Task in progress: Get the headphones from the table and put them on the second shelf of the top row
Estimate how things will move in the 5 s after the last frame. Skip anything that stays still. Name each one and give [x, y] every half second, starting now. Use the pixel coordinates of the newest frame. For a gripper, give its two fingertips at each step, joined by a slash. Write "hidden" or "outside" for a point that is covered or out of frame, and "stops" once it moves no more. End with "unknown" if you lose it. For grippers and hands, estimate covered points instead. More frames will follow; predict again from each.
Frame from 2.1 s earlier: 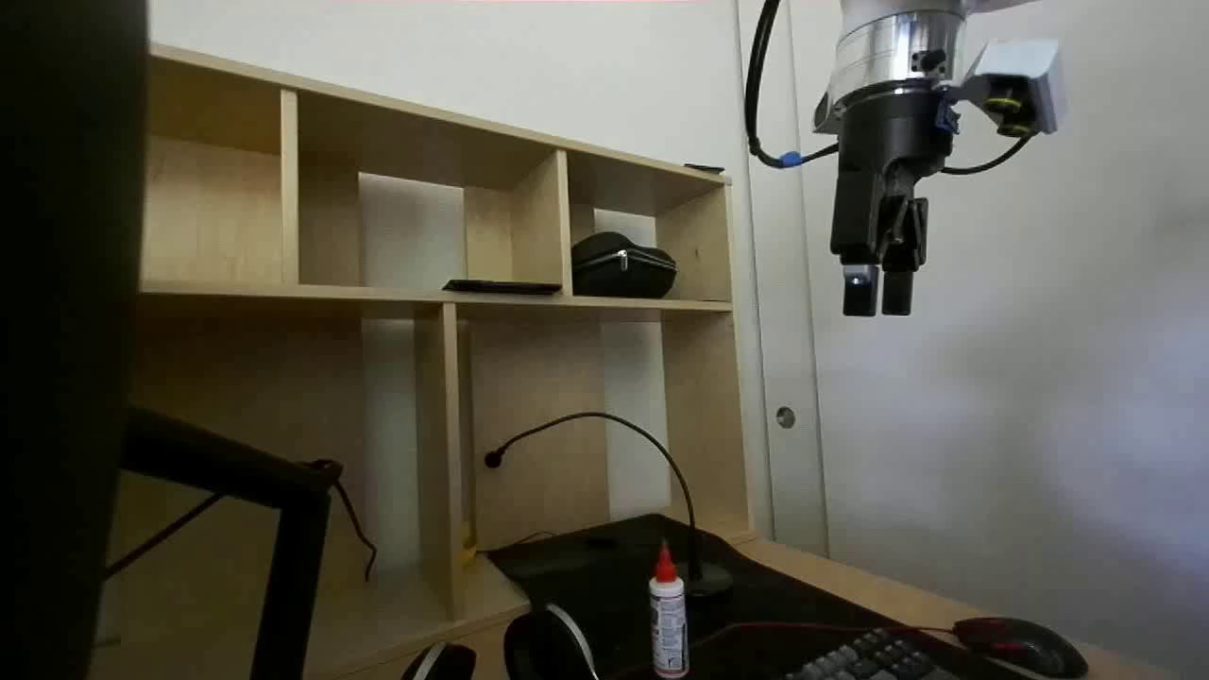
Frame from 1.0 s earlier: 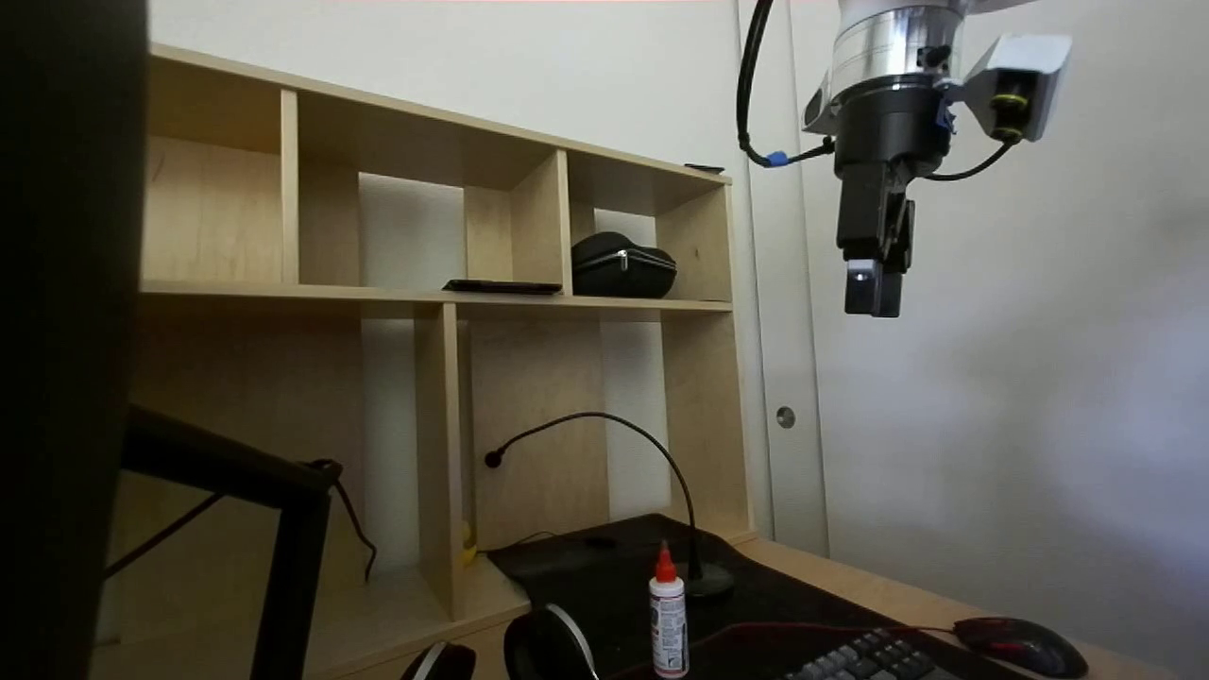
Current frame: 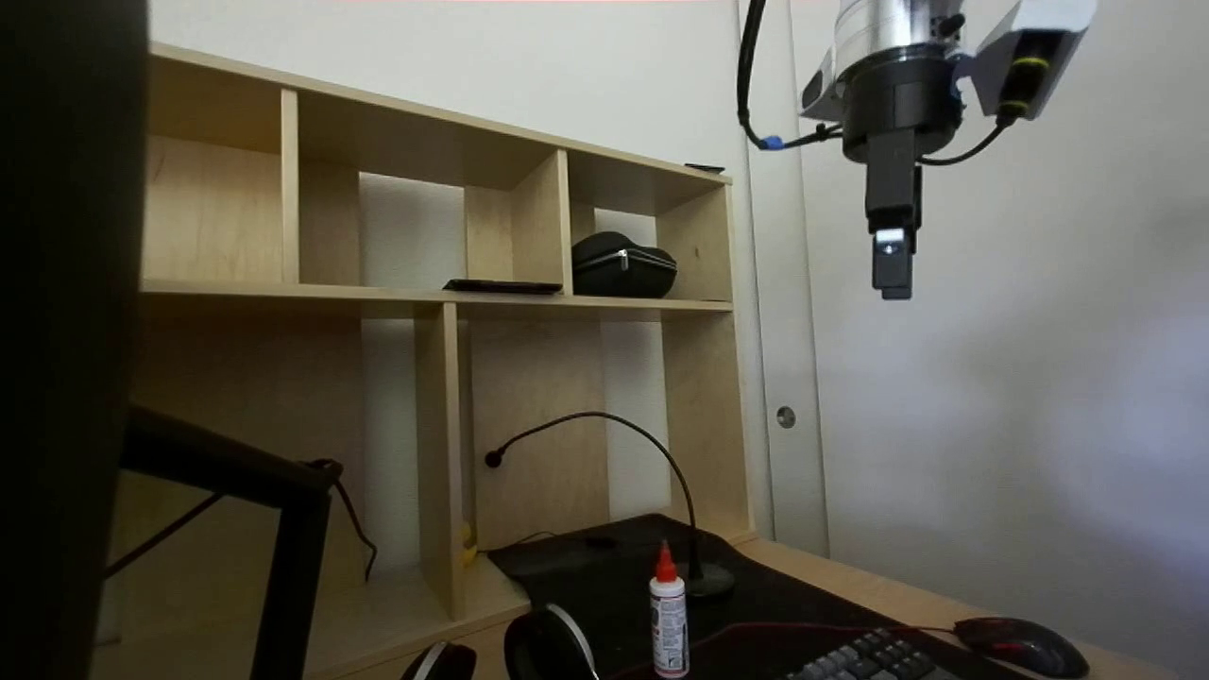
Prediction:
gripper: [895, 300]/[892, 291] [881, 141]/[874, 112] [827, 290]/[817, 275] [792, 345]/[776, 338] [718, 460]/[683, 470] [661, 506]/[613, 521] [647, 593]/[577, 620] [640, 621]/[559, 650] [653, 643]/[543, 660] [652, 647]/[536, 657] [637, 652]/[523, 647]

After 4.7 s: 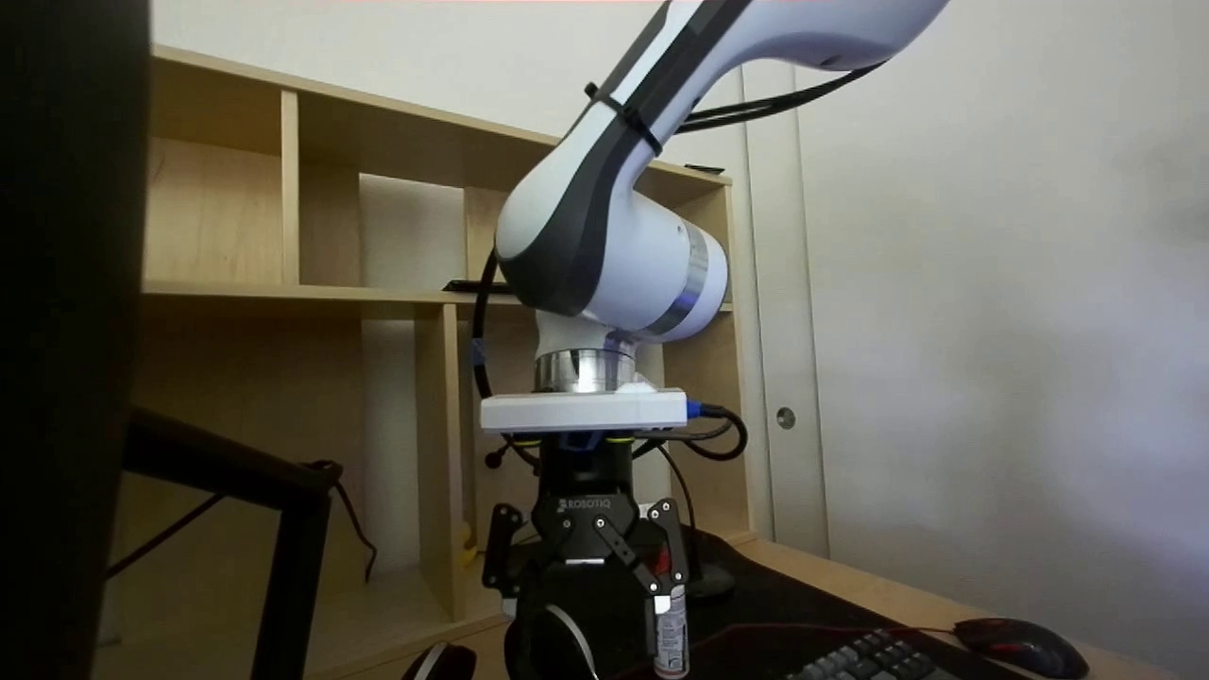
black and silver headphones: [518, 665] [518, 665] [518, 665] [518, 665] [518, 665] [518, 665] [518, 665] [518, 665] [514, 668] [511, 673] [564, 633]
gripper: [645, 652]/[528, 653] [640, 657]/[528, 652] outside outside outside outside outside outside outside outside [684, 670]/[666, 671]

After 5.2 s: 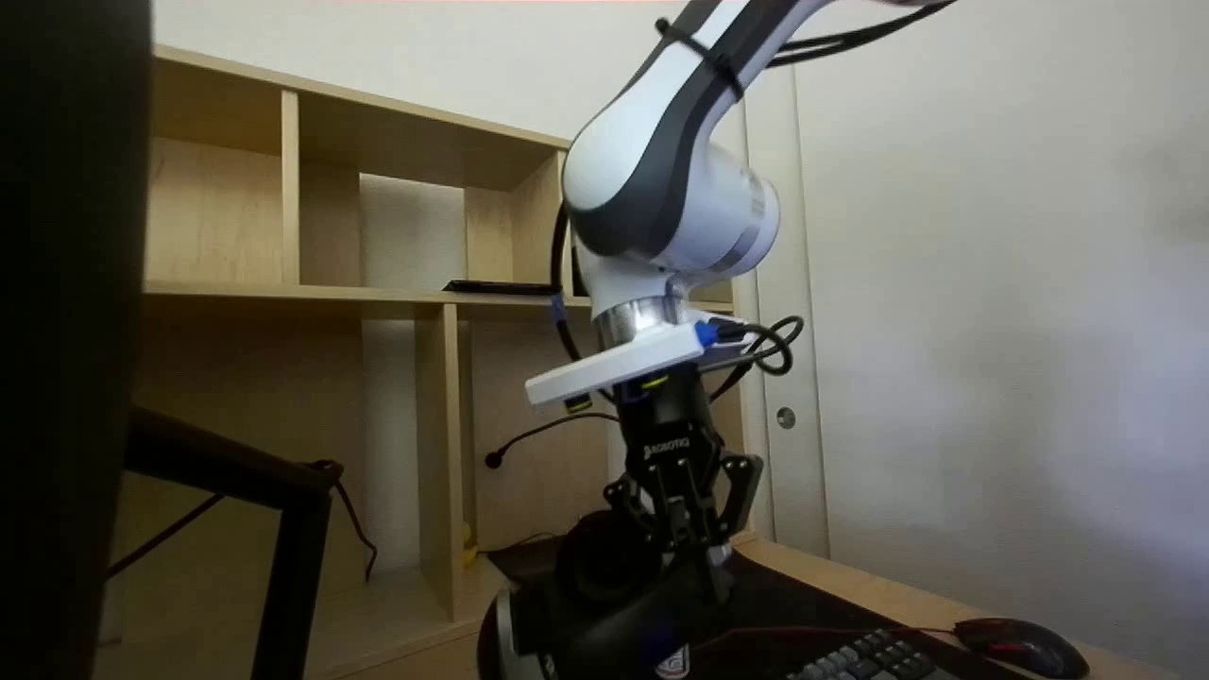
black and silver headphones: [597, 608] [635, 525] [567, 392] [526, 289] [482, 198] [463, 195] [414, 175] [398, 185] [412, 227] [399, 232] [402, 252]
gripper: [713, 604]/[695, 605] [767, 495]/[746, 494] [668, 382]/[651, 380] [608, 270]/[595, 268] [528, 209]/[520, 207] [495, 193]/[489, 192] [429, 179]/[425, 178] [410, 195]/[408, 194] [414, 236]/[413, 234] [394, 248]/[394, 246] [399, 281]/[399, 278]

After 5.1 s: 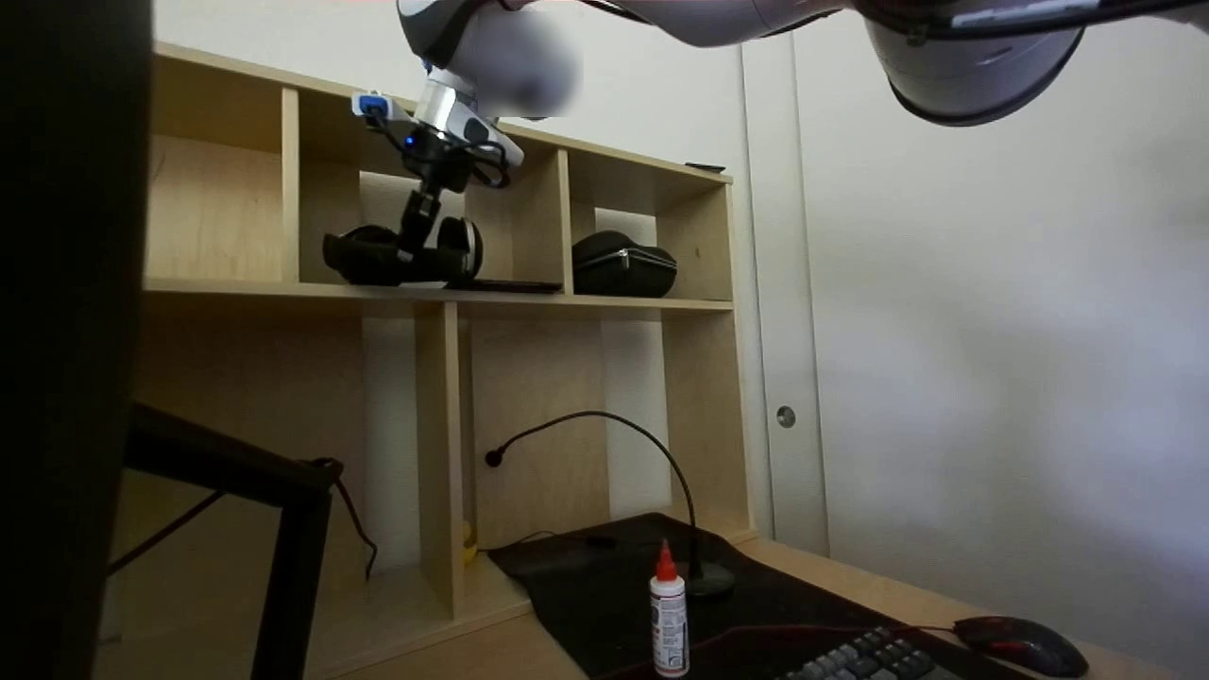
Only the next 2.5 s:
gripper: [398, 279]/[398, 276] [383, 238]/[384, 234] [373, 252]/[374, 249] [390, 286]/[391, 282] [394, 280]/[395, 276] [378, 270]/[381, 263]

